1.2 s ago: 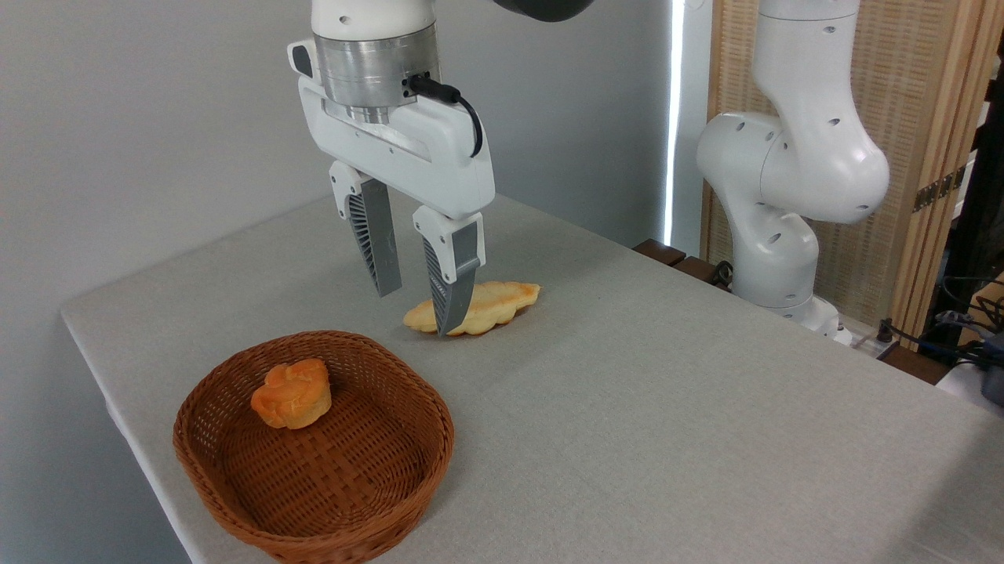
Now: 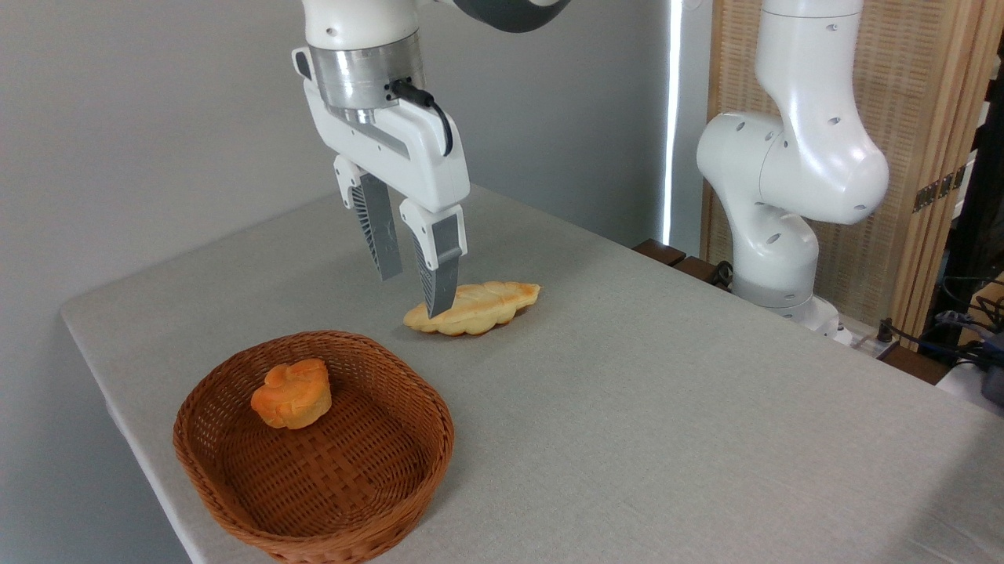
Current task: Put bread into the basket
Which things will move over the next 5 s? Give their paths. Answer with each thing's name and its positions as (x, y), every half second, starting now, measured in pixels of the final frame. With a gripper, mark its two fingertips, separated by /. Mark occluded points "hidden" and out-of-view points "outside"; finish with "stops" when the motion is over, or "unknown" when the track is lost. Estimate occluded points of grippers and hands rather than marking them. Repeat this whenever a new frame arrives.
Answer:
long braided bread: (472, 307) (472, 307) (472, 307) (472, 307) (472, 307) (472, 307) (472, 307) (472, 307) (471, 308) (449, 293) (422, 273)
white gripper with gray fingers: (435, 316)/(389, 279) (427, 298)/(397, 263) (416, 316)/(403, 280) (416, 334)/(406, 296) (437, 337)/(424, 300) (460, 336)/(443, 300) (471, 334)/(453, 298) (472, 334)/(453, 298) (470, 329)/(456, 303) (447, 310)/(433, 287) (420, 288)/(403, 265)

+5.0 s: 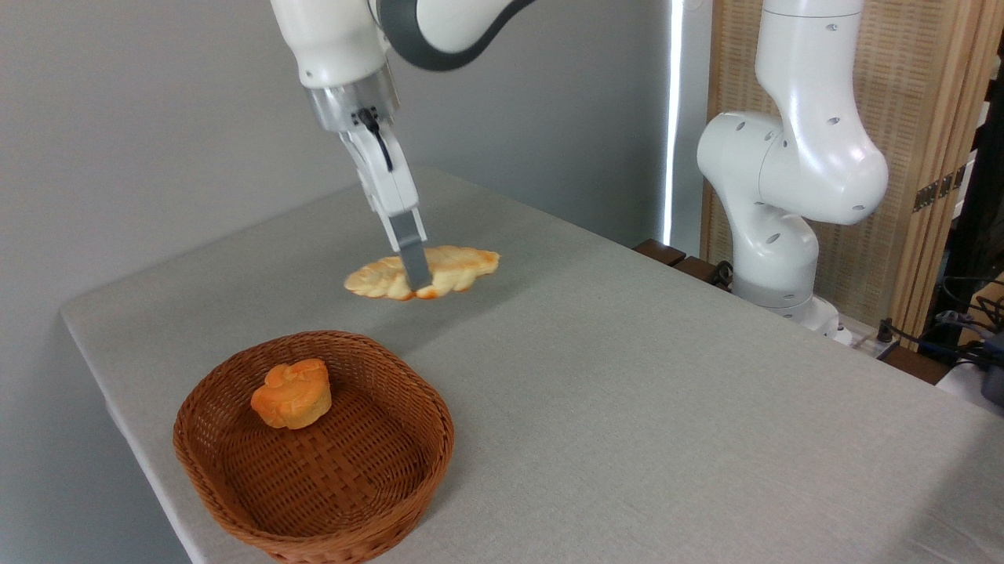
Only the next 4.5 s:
long braided bread: (422, 273) (370, 285) (315, 362) (318, 366) (320, 370) (324, 394) (330, 447) (333, 468) stops
white gripper with gray fingers: (420, 288)/(403, 265) (376, 304)/(350, 276) (323, 382)/(296, 349) (327, 390)/(296, 348) (330, 397)/(296, 346) (337, 395)/(299, 340) (350, 379)/(306, 330) (397, 332)/(345, 291) (428, 314)/(371, 280) (431, 318)/(375, 284)

